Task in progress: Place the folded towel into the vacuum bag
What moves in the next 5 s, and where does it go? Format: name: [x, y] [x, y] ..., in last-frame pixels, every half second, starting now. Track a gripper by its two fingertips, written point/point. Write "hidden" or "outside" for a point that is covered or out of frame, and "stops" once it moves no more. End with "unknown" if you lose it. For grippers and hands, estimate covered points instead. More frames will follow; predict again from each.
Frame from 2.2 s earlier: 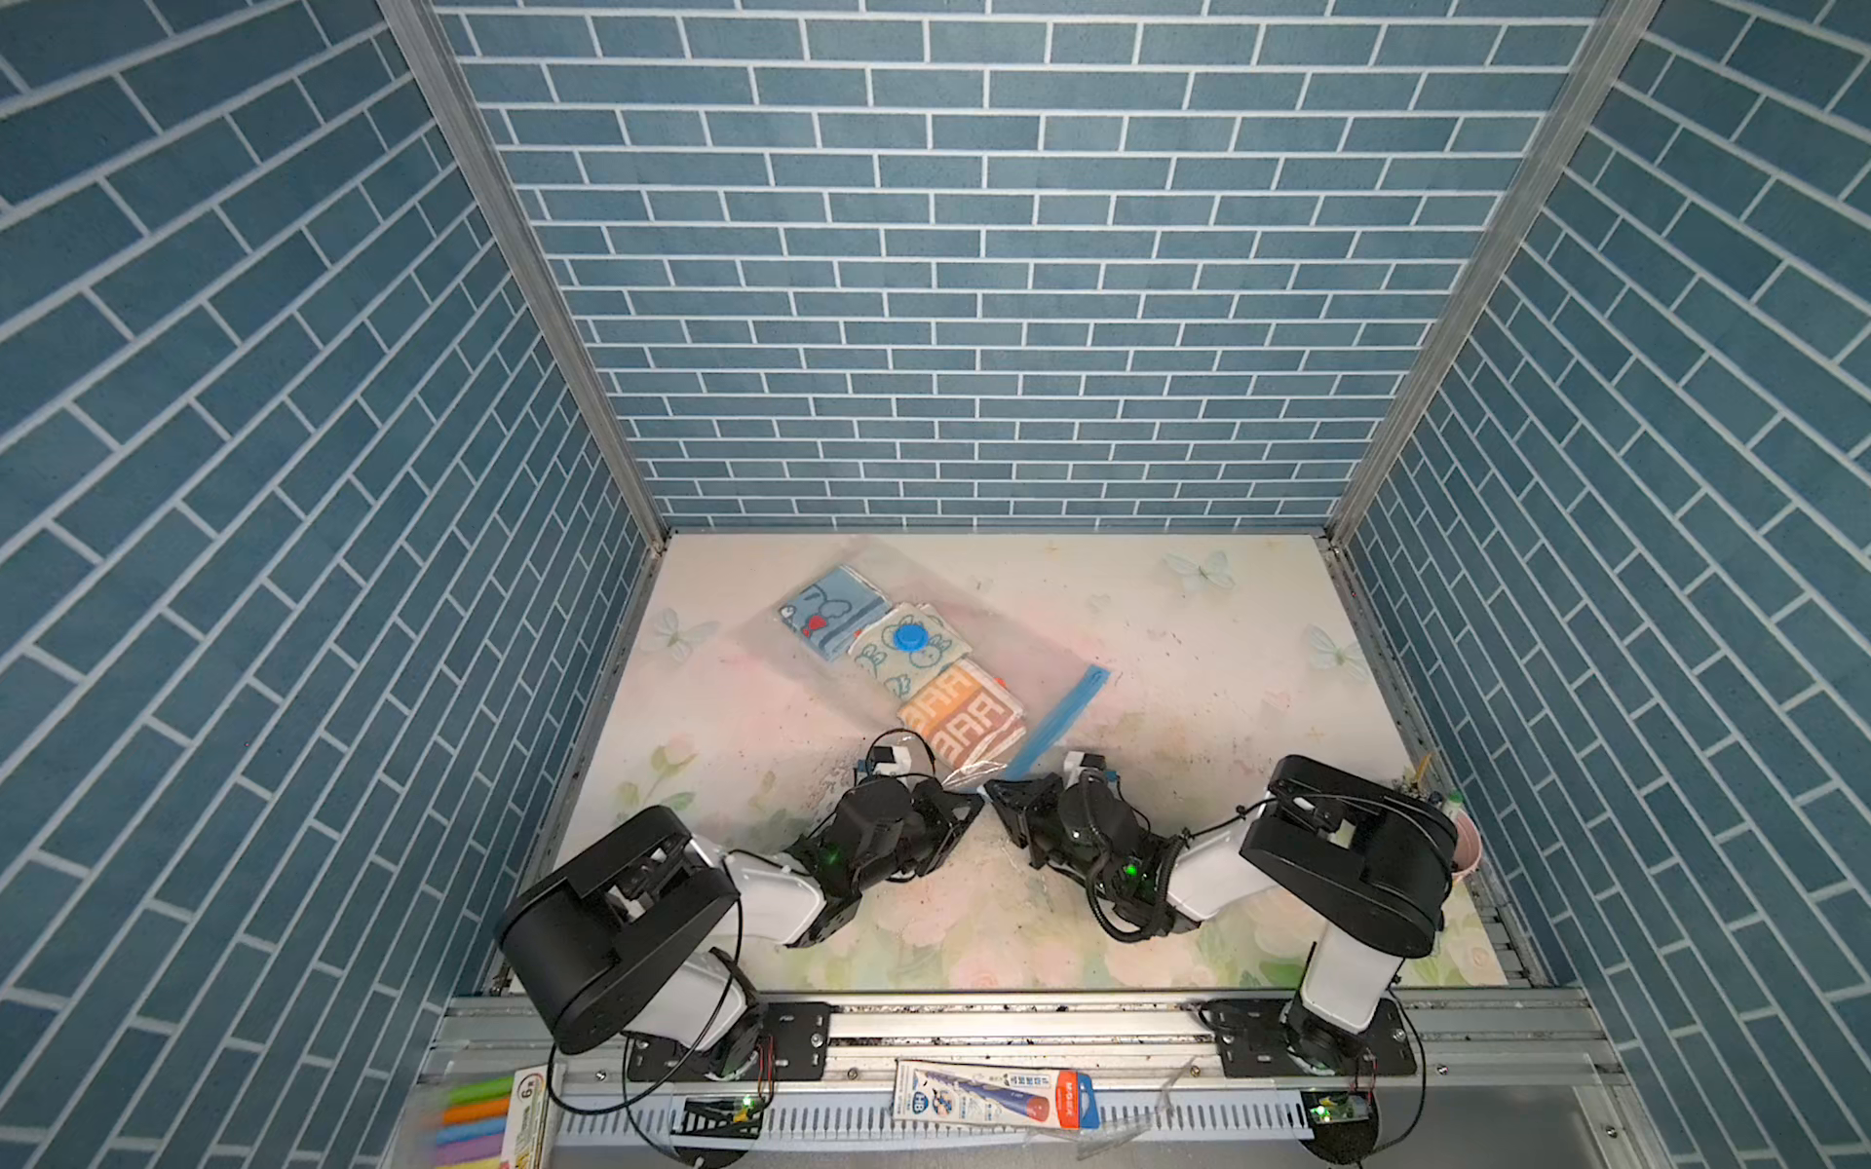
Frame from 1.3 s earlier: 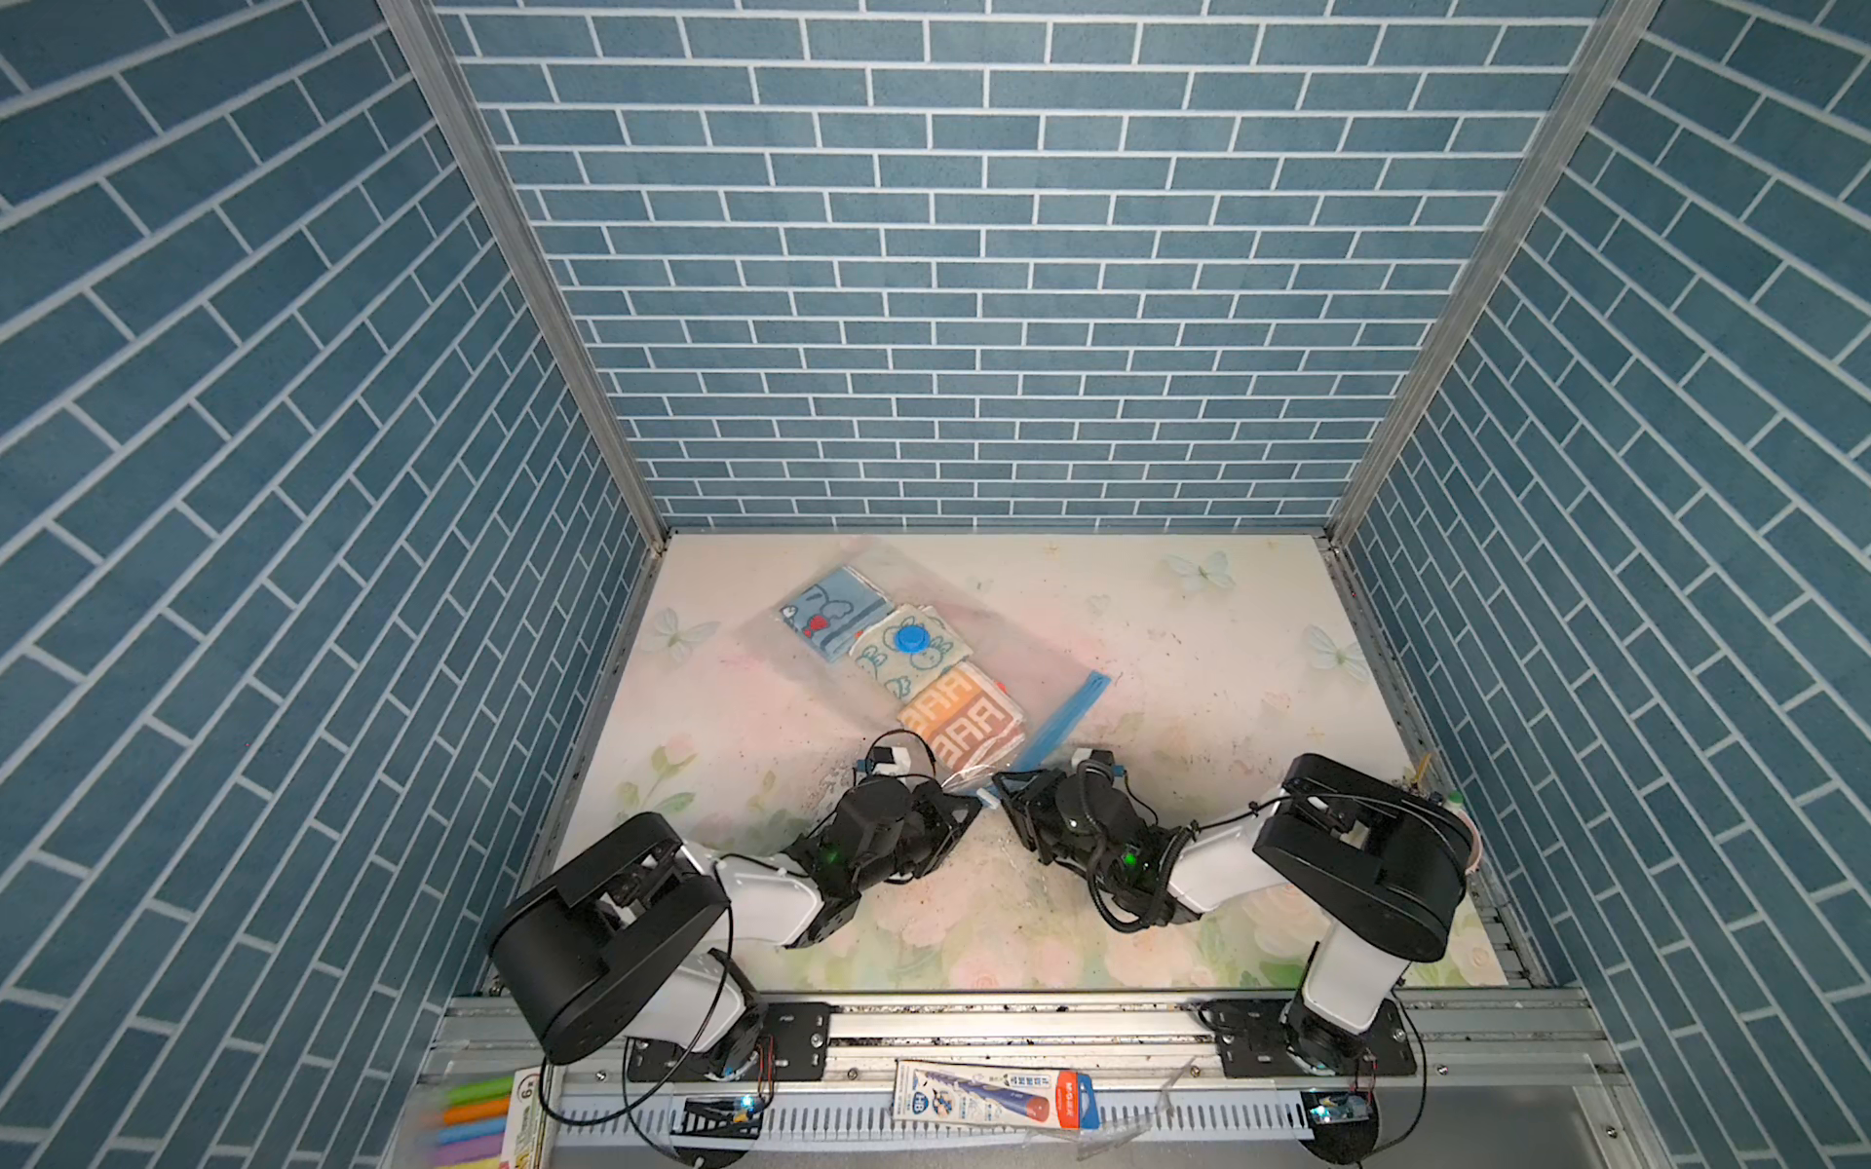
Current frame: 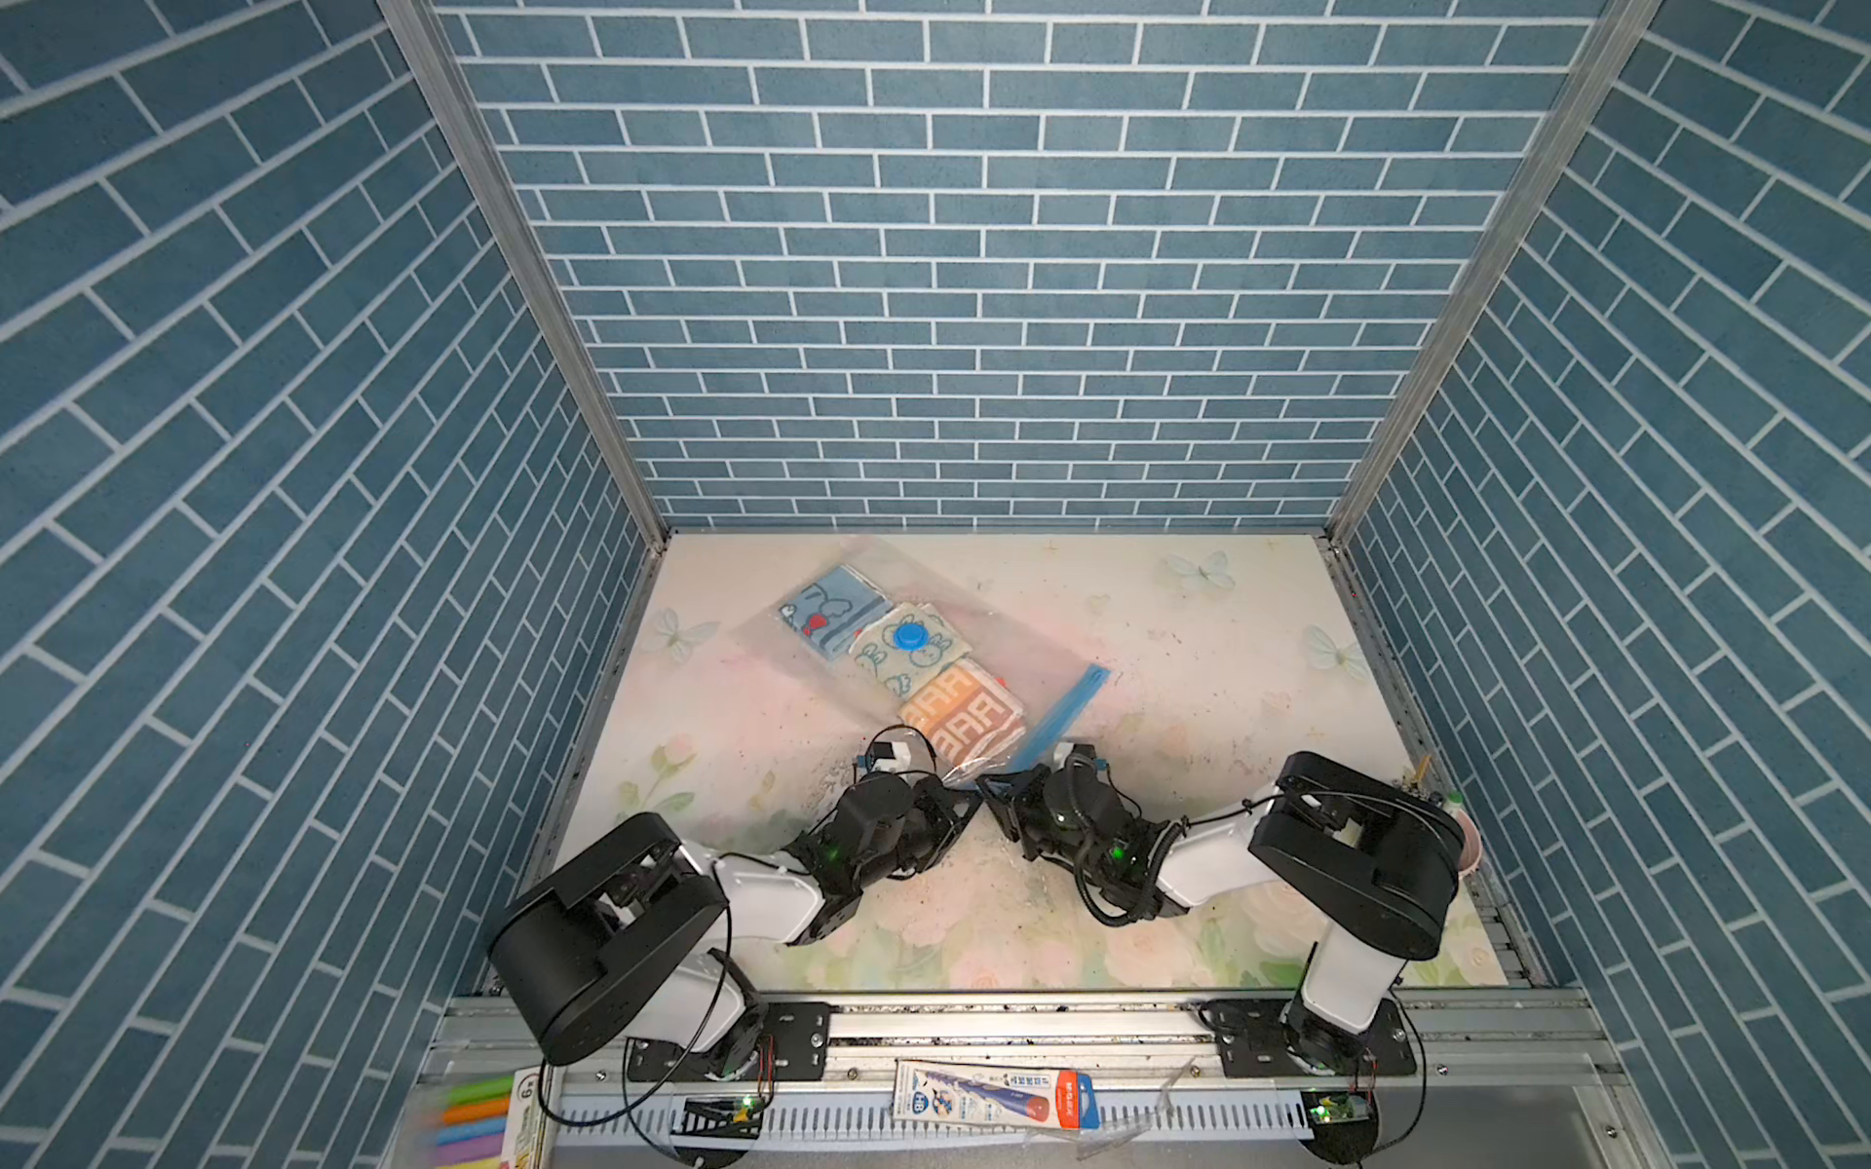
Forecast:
robot's left gripper: [980, 800]/[981, 799] [979, 800]/[980, 799] [978, 799]/[979, 798] [970, 801]/[971, 800] [970, 803]/[971, 802] [971, 804]/[971, 803] [968, 805]/[969, 805] [963, 807]/[964, 807] [953, 815]/[953, 814] [943, 822]/[943, 822] [935, 826]/[935, 825]
robot's right gripper: [979, 780]/[981, 787] [983, 781]/[984, 785] [986, 779]/[987, 783] [980, 781]/[982, 785] [985, 782]/[986, 786] [998, 781]/[1000, 785] [1012, 779]/[1014, 783] [1022, 774]/[1023, 779] [1043, 769]/[1044, 774] [1055, 772]/[1057, 776] [1070, 774]/[1071, 778]

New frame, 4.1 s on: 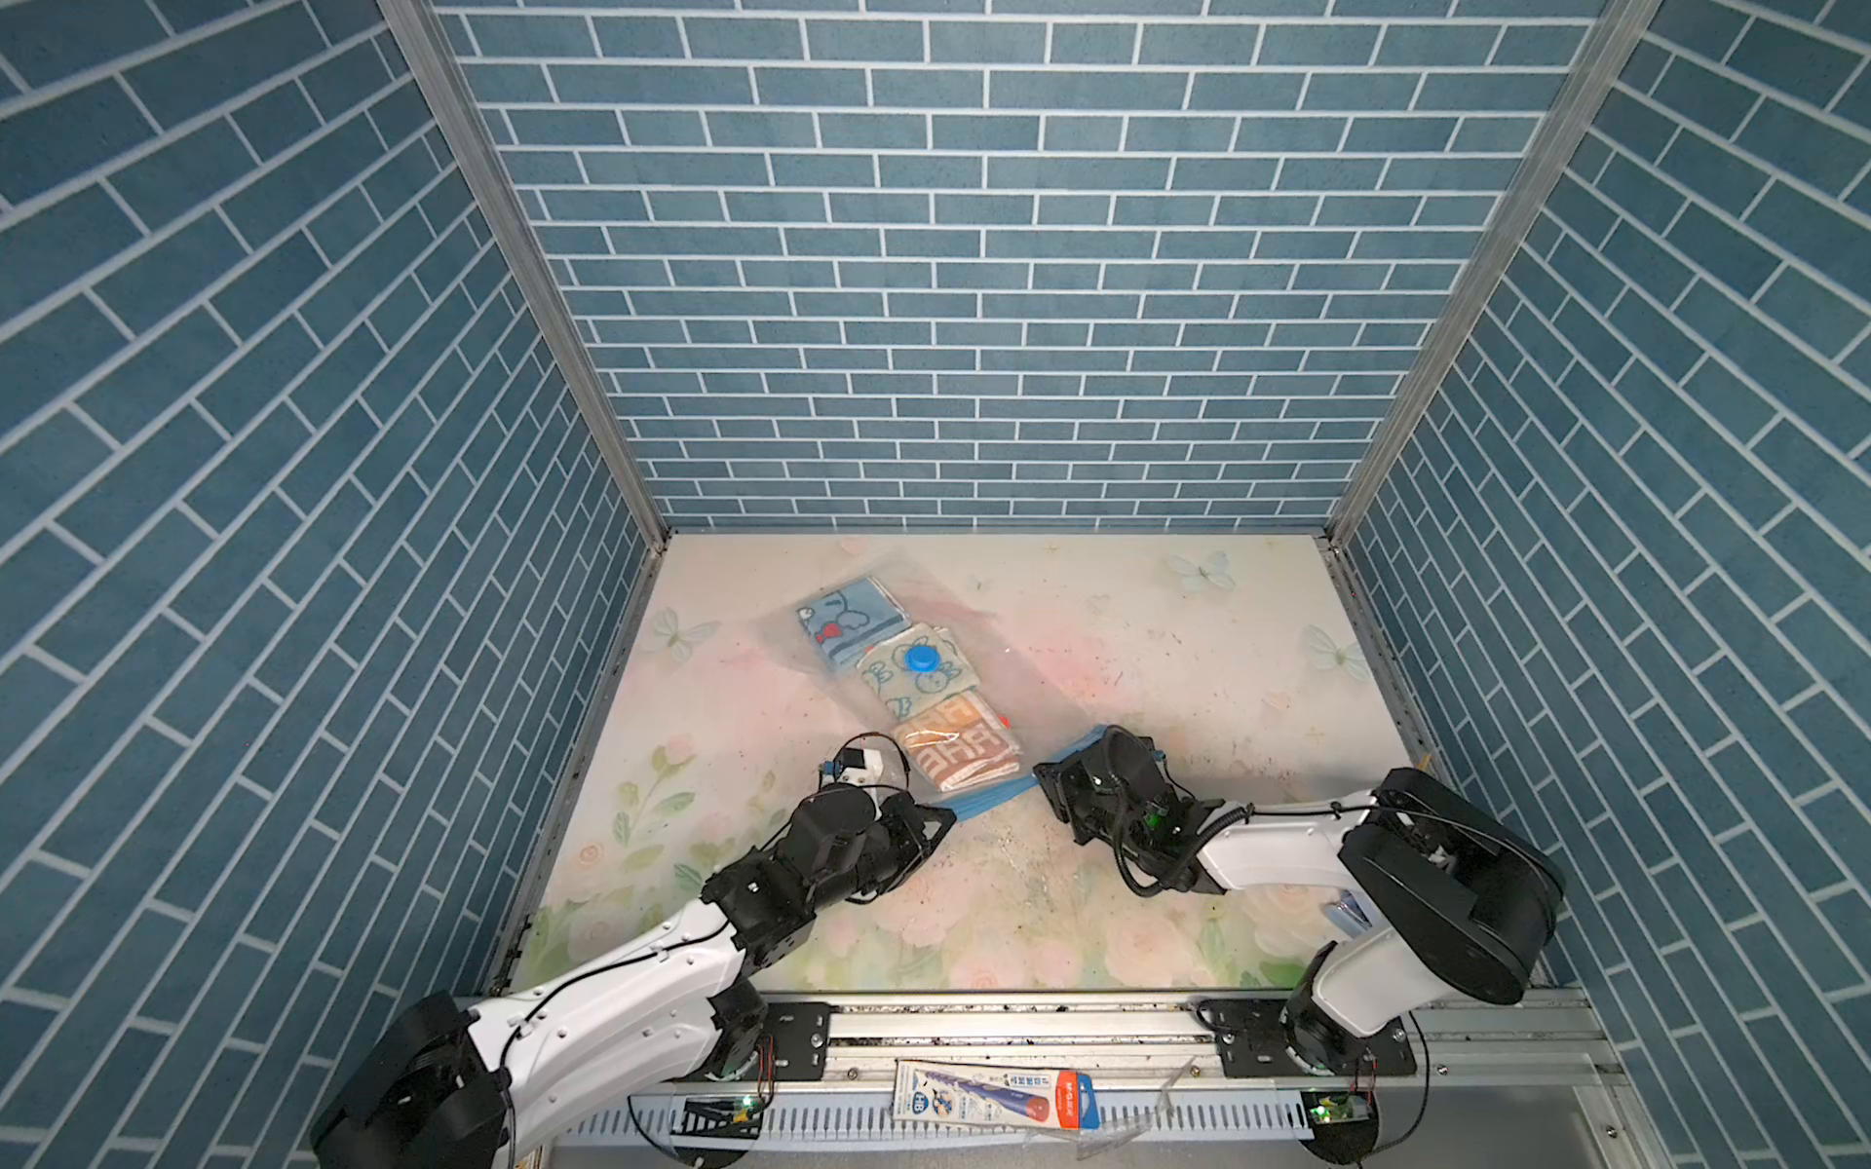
robot's left gripper: [951, 817]/[952, 817] [941, 824]/[941, 823] [933, 826]/[934, 826] [924, 829]/[925, 829] [918, 833]/[918, 832] [916, 834]/[917, 833] [918, 826]/[921, 822] [860, 854]/[894, 821] [841, 838]/[877, 801] [852, 794]/[876, 765] [867, 745]/[867, 744]
robot's right gripper: [1046, 770]/[1047, 774] [1057, 773]/[1059, 777] [1072, 773]/[1074, 777] [1087, 772]/[1088, 777] [1089, 773]/[1091, 778] [1092, 774]/[1093, 779] [1099, 752]/[1110, 770] [1102, 750]/[1130, 774] [1077, 716]/[1110, 724] [1044, 709]/[1073, 715] [1015, 688]/[1039, 694]

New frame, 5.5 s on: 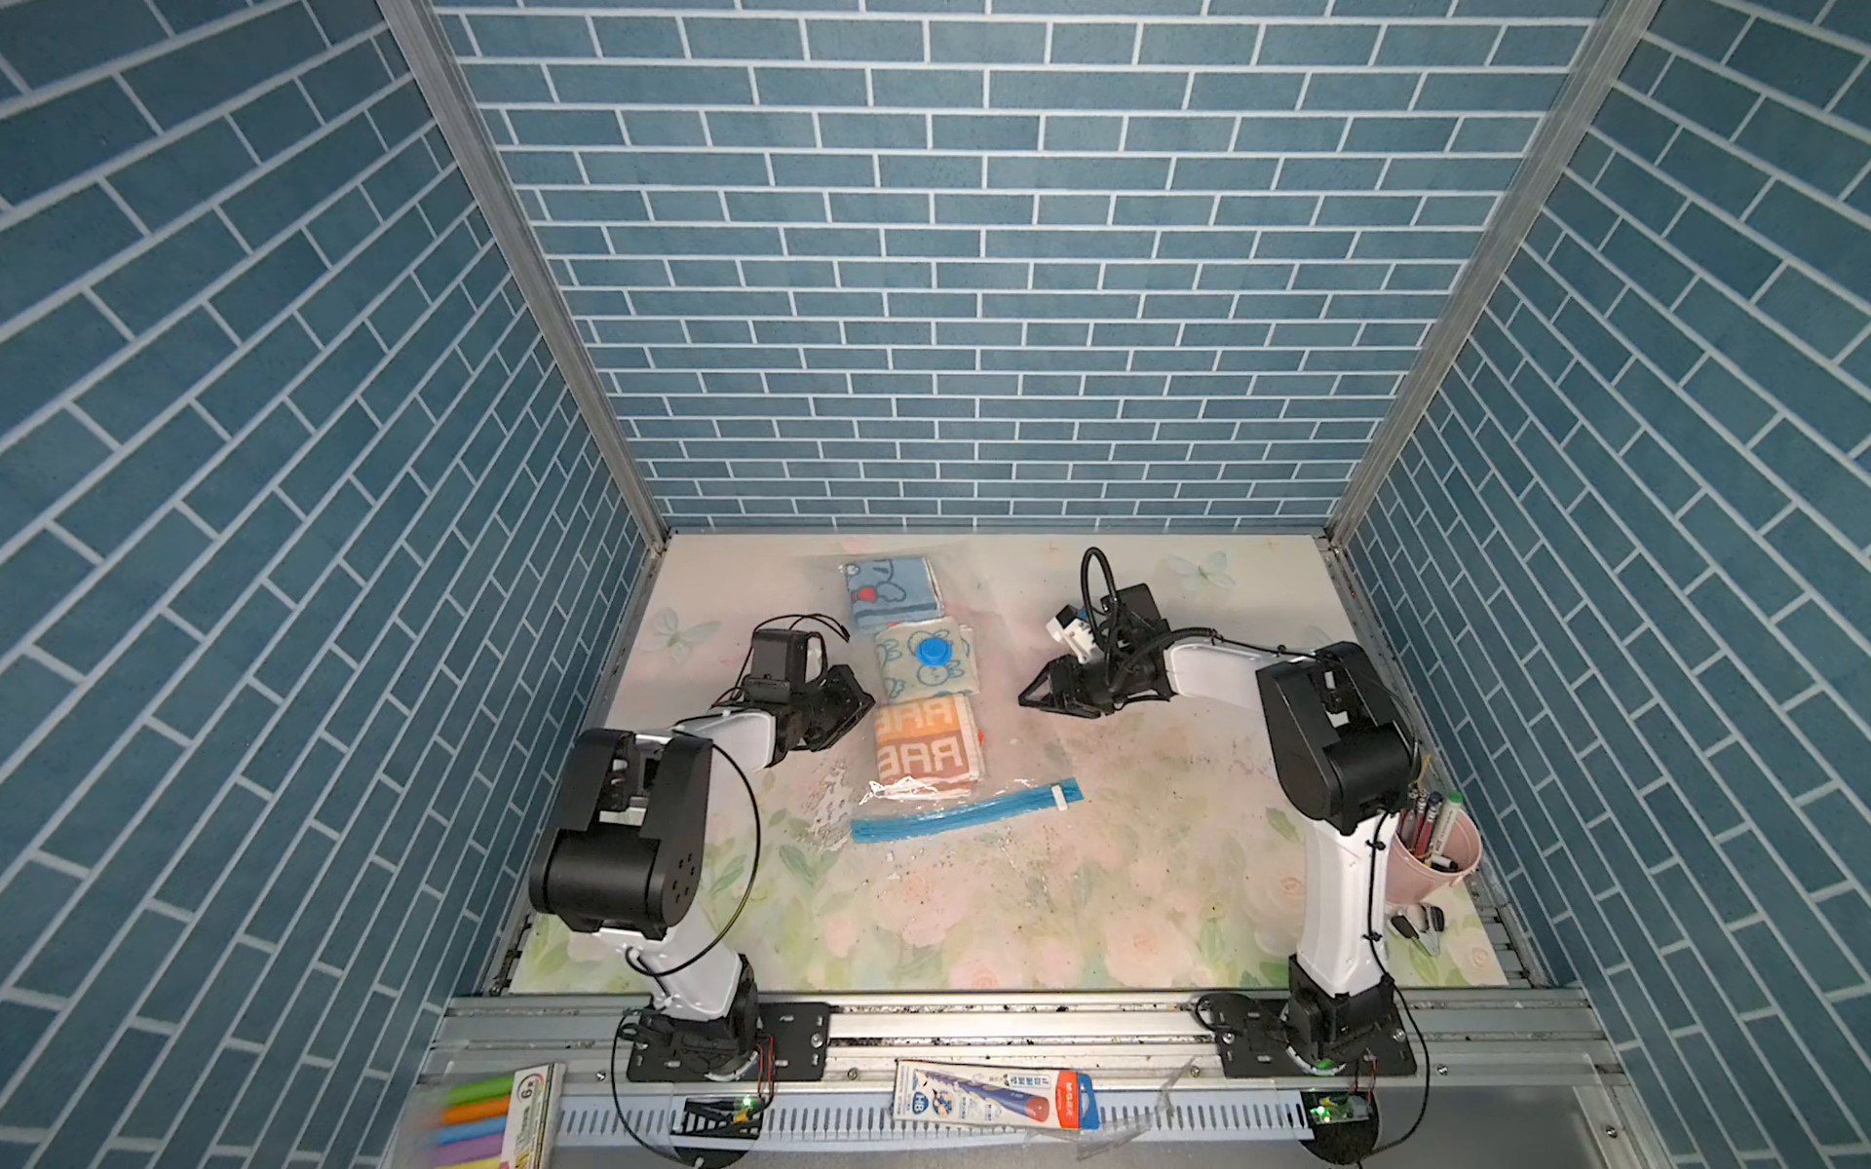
clear vacuum bag with blue zip strip and folded towels: [935, 704] [959, 710] [990, 712] [1011, 714] [1021, 717] stops
robot's left gripper: [873, 700]/[873, 700] [914, 721]/[914, 720] [941, 722]/[942, 722] [947, 689]/[954, 686] [861, 647]/[901, 634] [712, 585]/[797, 567] [638, 625]/[734, 603] [633, 726]/[710, 692] [677, 709]/[750, 690] [733, 687]/[804, 688] [736, 682]/[806, 685]
robot's right gripper: [1018, 702]/[1037, 707] [1037, 739]/[1047, 741] [1088, 753]/[1088, 753] [1118, 766]/[1119, 766] [1127, 741]/[1128, 741] [1155, 672]/[1193, 679] [1215, 617]/[1300, 615] [1268, 643]/[1352, 654] [1274, 693]/[1352, 707] [1225, 685]/[1290, 680] [1223, 690]/[1281, 687]

